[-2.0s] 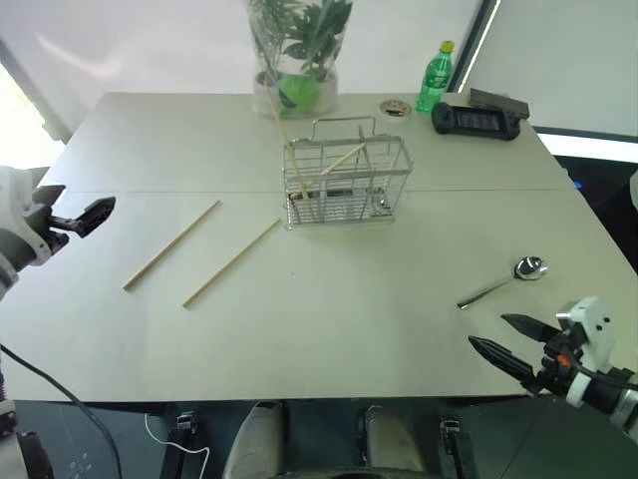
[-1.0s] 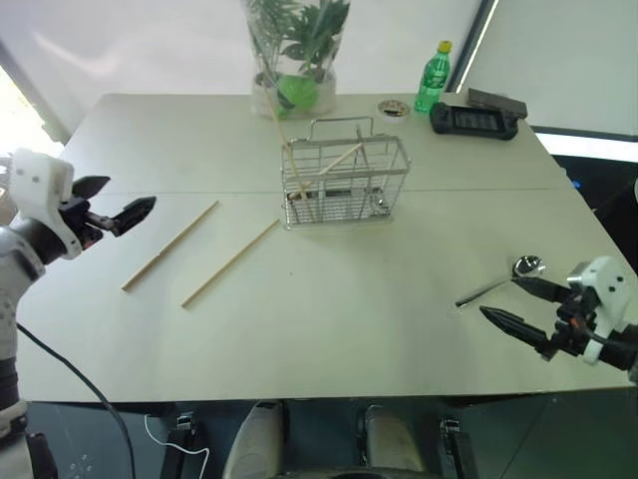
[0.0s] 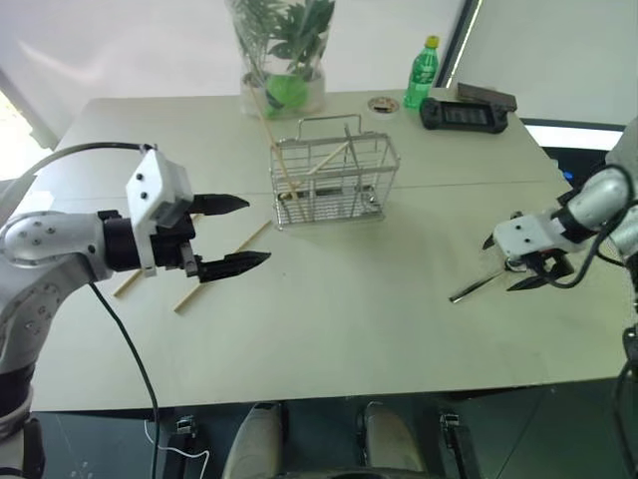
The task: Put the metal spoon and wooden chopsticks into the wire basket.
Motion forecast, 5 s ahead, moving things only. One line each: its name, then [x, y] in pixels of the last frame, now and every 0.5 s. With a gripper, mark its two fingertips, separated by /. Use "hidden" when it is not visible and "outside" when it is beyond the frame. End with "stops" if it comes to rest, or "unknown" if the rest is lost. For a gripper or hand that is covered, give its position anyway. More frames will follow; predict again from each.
metal spoon: [498, 273] [494, 272] [488, 279] [469, 274] [435, 234] [384, 132] [355, 134] [352, 170] [355, 170] [362, 170] [366, 171]
left gripper: [250, 204]/[271, 254] [250, 222]/[269, 276] [253, 230]/[269, 286] [251, 214]/[268, 269] [247, 195]/[267, 248] [241, 180]/[263, 231] [233, 166]/[258, 218] [201, 159]/[231, 205] [155, 176]/[188, 209] [159, 219]/[183, 240] [183, 225]/[197, 236]
right gripper: [482, 249]/[506, 289] [480, 260]/[502, 300] [481, 275]/[484, 280] [465, 271]/[467, 275] [428, 231]/[429, 235] [379, 131]/[378, 135] [357, 104]/[345, 113] [391, 114]/[366, 149] [415, 174]/[401, 226] [417, 232]/[395, 275] [431, 243]/[408, 285]

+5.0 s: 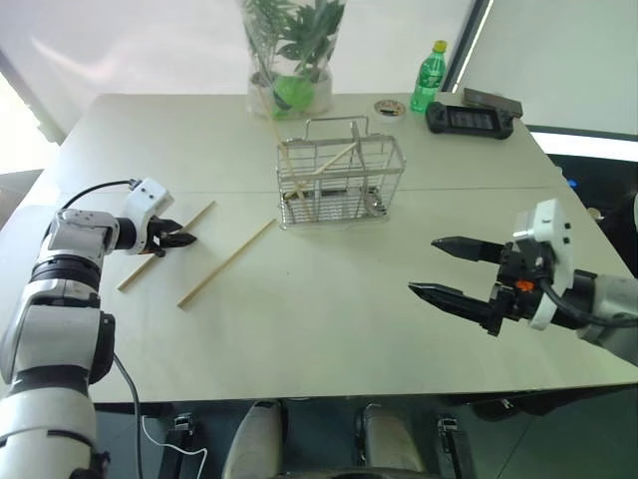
wooden chopstick: [166, 245] [168, 216] [230, 37] [289, 72] [303, 130] [301, 140] [303, 139] [304, 139] [305, 144] stops
wooden chopstick: [227, 262] [227, 262] [227, 262] [227, 262] [227, 262] [227, 262] [227, 262] [228, 262] [231, 261] [196, 229] [277, 69]
left gripper: [183, 227]/[197, 238] [182, 197]/[184, 201] [226, 13]/[231, 13] [289, 36]/[295, 38] [270, 57]/[305, 63] [223, 68]/[264, 86] [246, 193]/[270, 219] [253, 229]/[270, 255] [262, 235]/[265, 240] [217, 195]/[220, 199] [277, 13]/[282, 13]
right gripper: [431, 242]/[408, 284] [432, 247]/[411, 290] [428, 247]/[406, 290] [430, 251]/[405, 291] [430, 243]/[403, 283] [428, 238]/[401, 275] [428, 237]/[401, 271] [431, 242]/[403, 275] stops

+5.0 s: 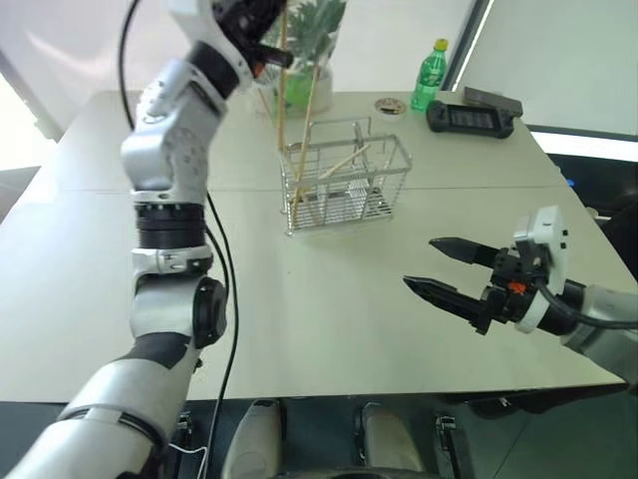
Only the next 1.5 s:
wooden chopstick: [283, 58] [306, 105] [309, 142] [310, 156]
left gripper: [281, 0]/[287, 0] [306, 65]/[313, 67] [262, 60]/[291, 84] [217, 71]/[251, 116]
right gripper: [429, 242]/[403, 278] [434, 239]/[406, 273] [437, 229]/[409, 262] [449, 214]/[418, 245]

